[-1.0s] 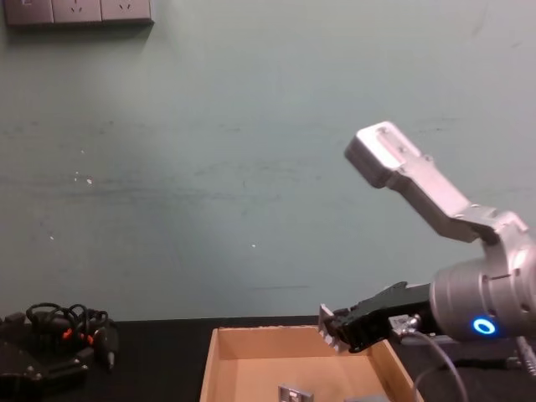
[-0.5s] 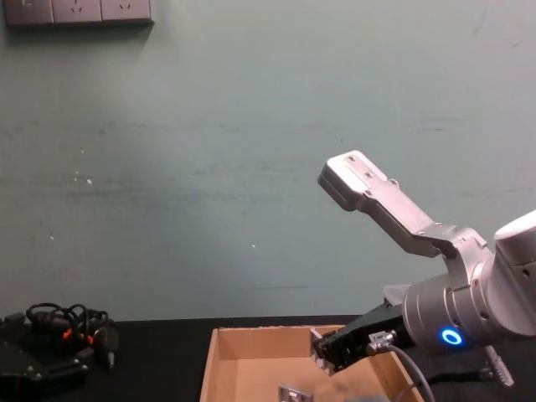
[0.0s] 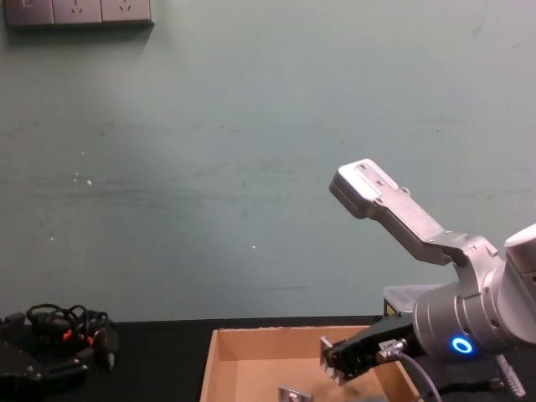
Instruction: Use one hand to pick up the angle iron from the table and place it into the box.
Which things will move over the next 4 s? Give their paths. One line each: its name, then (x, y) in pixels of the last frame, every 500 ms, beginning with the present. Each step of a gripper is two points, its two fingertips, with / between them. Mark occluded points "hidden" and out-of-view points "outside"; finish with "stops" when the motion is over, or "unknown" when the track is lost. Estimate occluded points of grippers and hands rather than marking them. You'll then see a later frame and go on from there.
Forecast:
silver angle iron: (335, 361) (341, 373) (346, 382) stops
robot's right gripper: (329, 357)/(334, 354) (331, 363)/(338, 358) (317, 371)/(345, 351) (307, 358)/(357, 323) (349, 308)/(402, 277) (425, 325)/(482, 299) (439, 345)/(497, 320) stops

